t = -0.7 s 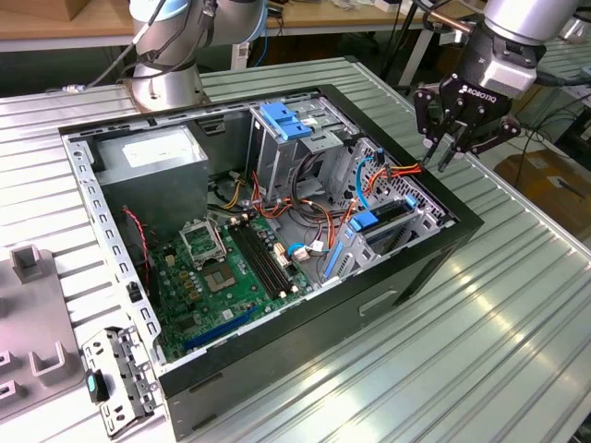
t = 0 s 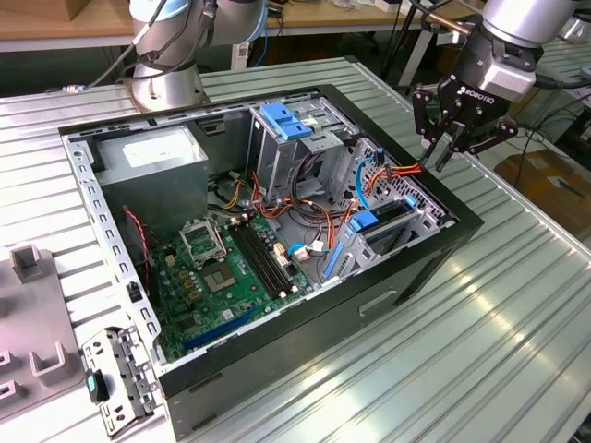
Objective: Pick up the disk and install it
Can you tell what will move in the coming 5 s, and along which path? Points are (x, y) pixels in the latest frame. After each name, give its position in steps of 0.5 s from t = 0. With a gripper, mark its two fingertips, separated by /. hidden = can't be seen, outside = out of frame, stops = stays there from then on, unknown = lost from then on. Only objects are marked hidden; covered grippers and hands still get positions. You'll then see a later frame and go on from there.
gripper: (425, 159)/(439, 164) (425, 159)/(439, 164) (424, 158)/(438, 163) (421, 159)/(435, 163) (420, 162)/(433, 165) (418, 164)/(431, 167) (422, 163)/(427, 163) stops

